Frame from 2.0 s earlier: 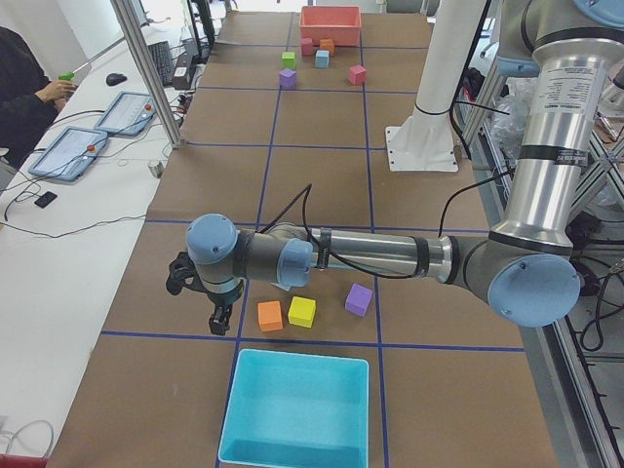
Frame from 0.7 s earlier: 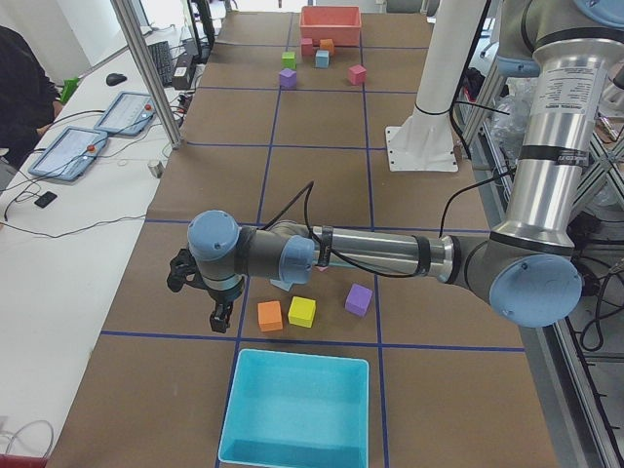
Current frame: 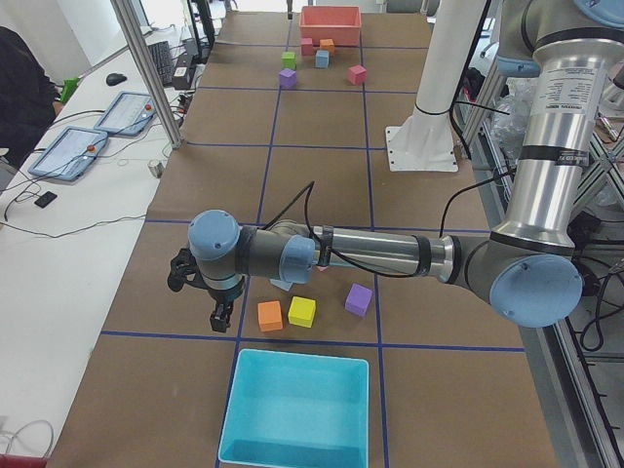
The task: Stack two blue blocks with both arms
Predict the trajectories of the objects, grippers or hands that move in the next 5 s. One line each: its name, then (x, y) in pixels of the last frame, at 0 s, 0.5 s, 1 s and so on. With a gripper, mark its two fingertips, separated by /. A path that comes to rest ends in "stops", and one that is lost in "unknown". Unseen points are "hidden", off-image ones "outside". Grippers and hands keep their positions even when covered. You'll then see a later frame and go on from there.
robot's right gripper: (294, 24)/(293, 17) (304, 37)/(303, 30) (310, 53)/(309, 44) (315, 56)/(315, 47) (320, 55)/(320, 46) (320, 56)/(320, 47) (321, 58)/(321, 49) (322, 59)/(322, 50) (323, 61)/(323, 52) (323, 64)/(323, 55) (322, 64)/(322, 57)

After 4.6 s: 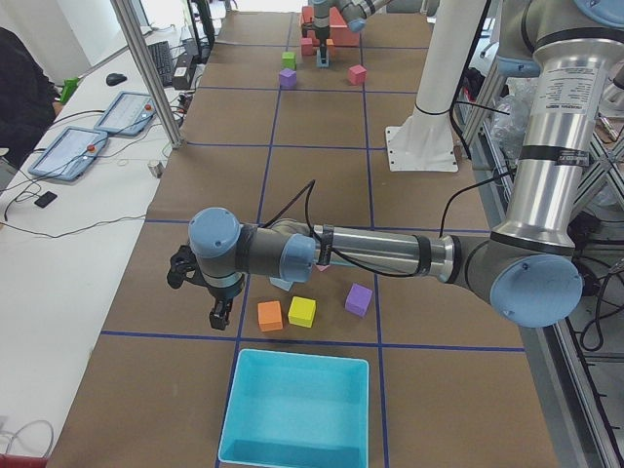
light blue block: (322, 58) (321, 59) (321, 59) (313, 65) (306, 75) (306, 101) (305, 116) (303, 129) (303, 138) stops
robot's right gripper: (323, 64)/(323, 55) (322, 64)/(322, 57) (320, 64)/(321, 59) (310, 67)/(311, 61) (305, 87)/(306, 81) (306, 107)/(307, 100) (305, 126)/(306, 119) (303, 141)/(303, 133) (303, 145)/(304, 136) (306, 148)/(307, 139) (298, 139)/(300, 127)

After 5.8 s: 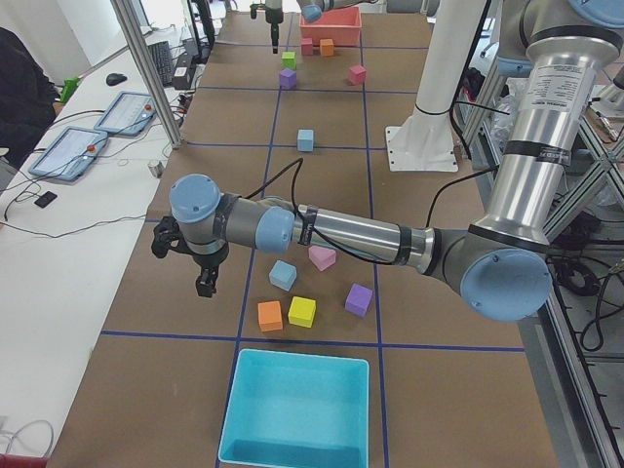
light blue block: (283, 275) (283, 275) (283, 275) (283, 275) (283, 275) (283, 275) (283, 275) (283, 275) (283, 275) (284, 273) (283, 215)
robot's left gripper: (212, 291)/(222, 257) (221, 262)/(233, 235) (236, 258)/(248, 233) (243, 261)/(254, 236) (253, 278)/(263, 252) (266, 279)/(276, 255) (272, 285)/(282, 261) (277, 286)/(287, 262) (279, 285)/(287, 265) (280, 281)/(287, 267) (278, 234)/(283, 221)
robot's right gripper: (275, 55)/(275, 47) (281, 1)/outside outside outside stops

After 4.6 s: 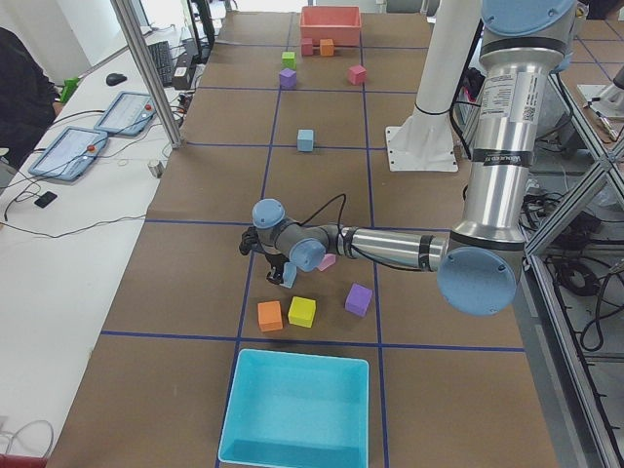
light blue block: (284, 273) (283, 202) (288, 162) (296, 138) (303, 120) (305, 123) stops
robot's left gripper: (280, 280)/(287, 266) (278, 217)/(282, 203) (293, 157)/(294, 145) (305, 134)/(305, 123) (301, 129)/(301, 119) (302, 130)/(303, 120) (307, 133)/(308, 123) stops

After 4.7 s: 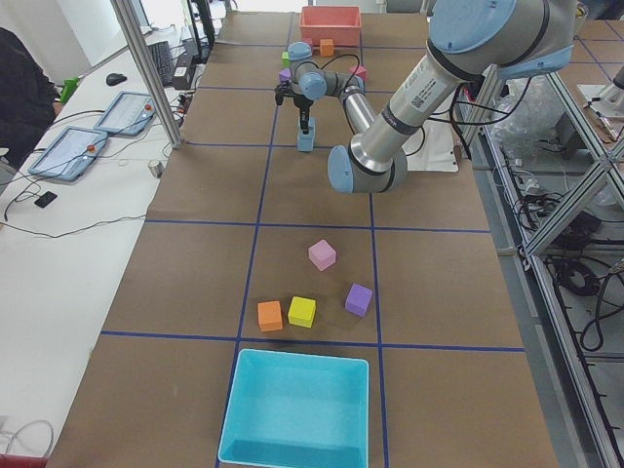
robot's left gripper: (306, 135)/(307, 126) (306, 134)/(307, 125) (306, 135)/(307, 124) (304, 131)/(306, 116) (287, 140)/(292, 122) (262, 176)/(271, 155) (244, 229)/(257, 204) (241, 266)/(253, 237) (235, 287)/(248, 256) (236, 294)/(249, 262) (237, 300)/(249, 268)

